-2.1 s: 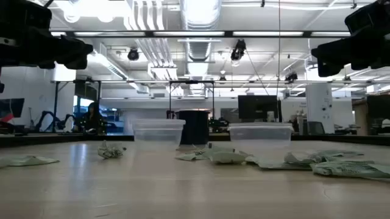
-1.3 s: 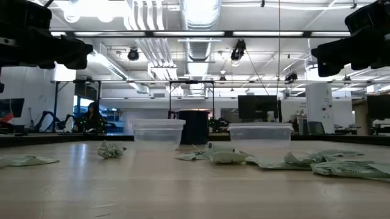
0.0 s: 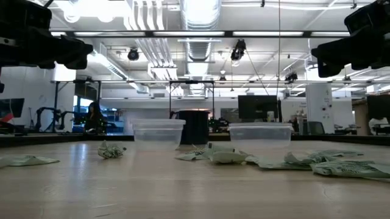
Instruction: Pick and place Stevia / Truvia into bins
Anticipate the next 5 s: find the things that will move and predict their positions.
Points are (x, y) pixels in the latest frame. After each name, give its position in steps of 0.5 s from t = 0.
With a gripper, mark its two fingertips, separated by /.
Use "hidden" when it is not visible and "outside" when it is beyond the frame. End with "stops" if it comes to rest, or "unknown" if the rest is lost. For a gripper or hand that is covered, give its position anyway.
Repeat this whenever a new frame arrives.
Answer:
robot's left gripper: (91, 58)/(83, 57) (93, 34)/(86, 31) outside (94, 0)/outside outside (132, 19)/(124, 14) (107, 92)/(99, 92) (107, 132)/(99, 137) (106, 139)/(96, 144) (110, 139)/(101, 145) (111, 147)/(103, 153)
robot's right gripper: (317, 50)/(312, 52) (316, 36)/(312, 41) outside outside outside outside (294, 17)/(289, 20) (296, 23)/(291, 27) stops

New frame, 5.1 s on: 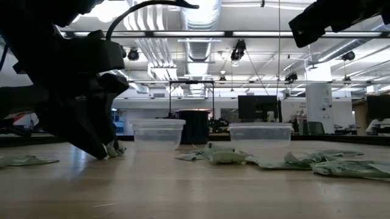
crumpled green sweetener packet: (113, 149) (116, 146) (130, 124) (156, 83) (162, 103) (163, 129) (163, 142) stops
robot's left gripper: (111, 152)/(102, 159) (112, 144)/(111, 145) (130, 118)/(130, 118) (156, 83)/(156, 83) (161, 106)/(161, 106) (160, 103)/(157, 107) (152, 64)/(149, 66) (147, 62)/(144, 64) stops
robot's right gripper: (295, 21)/(290, 25) (295, 22)/(290, 26) (297, 27)/(292, 31) (297, 28)/(292, 32) (297, 29)/(292, 33) (298, 31)/(293, 35) (330, 101)/(324, 104) (350, 132)/(338, 134) (351, 157)/(338, 155) (346, 159)/(337, 157) (342, 156)/(338, 155)

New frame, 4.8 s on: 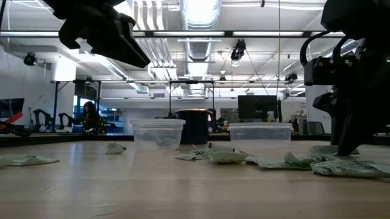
flat green sweetener packet: (334, 150) (332, 147) (301, 115) (271, 101) (258, 111) (259, 143) stops
robot's left gripper: (146, 62)/(143, 65) (146, 62)/(143, 64) (146, 62)/(143, 65) (146, 62)/(143, 65) (146, 62)/(144, 64) (126, 79)/(121, 80) (109, 109)/(99, 113) (114, 134)/(103, 140) (116, 140)/(106, 146) (115, 138)/(103, 142) (119, 139)/(107, 143)
robot's right gripper: (343, 157)/(338, 155) (340, 155)/(338, 154) (300, 108)/(299, 108) (272, 103)/(272, 103) (263, 116)/(263, 115) (261, 96)/(260, 95) (269, 69)/(264, 72) (275, 64)/(269, 67) (276, 64)/(270, 68) (277, 66)/(271, 69) (278, 69)/(273, 72)

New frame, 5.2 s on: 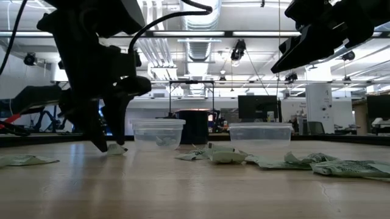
folded green sweetener packet: (116, 150) (116, 150) (119, 149) (130, 117) (155, 105) (160, 135) stops
robot's left gripper: (117, 143)/(105, 147) (115, 145)/(104, 149) (110, 145)/(110, 146) (128, 112)/(127, 112) (153, 104)/(152, 104) (159, 102)/(155, 106) (153, 80)/(148, 82) (153, 77)/(148, 80) (154, 75)/(150, 77) stops
robot's right gripper: (278, 69)/(273, 72) (278, 70)/(273, 72) (277, 70)/(273, 72) (277, 70)/(273, 72) (277, 70)/(274, 72) (280, 69)/(276, 72) (385, 85)/(374, 91) outside outside outside outside

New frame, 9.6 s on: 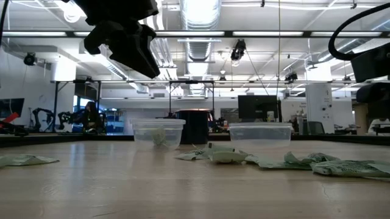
green sweetener packet: hidden hidden hidden hidden (288, 91) (276, 93) (261, 104) (260, 120) (259, 129) (258, 138) (258, 140)
robot's left gripper: (156, 74)/(152, 76) (156, 74)/(152, 76) (155, 74)/(152, 76) (155, 74)/(152, 76) (158, 70)/(155, 72) (162, 67)/(159, 69) (165, 64)/(162, 66) (164, 64)/(162, 66) (149, 68)/(144, 70) (93, 59)/(83, 56) (46, 106)/(27, 104)
robot's right gripper: outside outside outside outside (309, 93)/(309, 93) (268, 97)/(268, 97) (256, 106)/(256, 106) (256, 120)/(256, 119) (254, 104)/(253, 102) (262, 82)/(257, 83) (275, 91)/(267, 92)

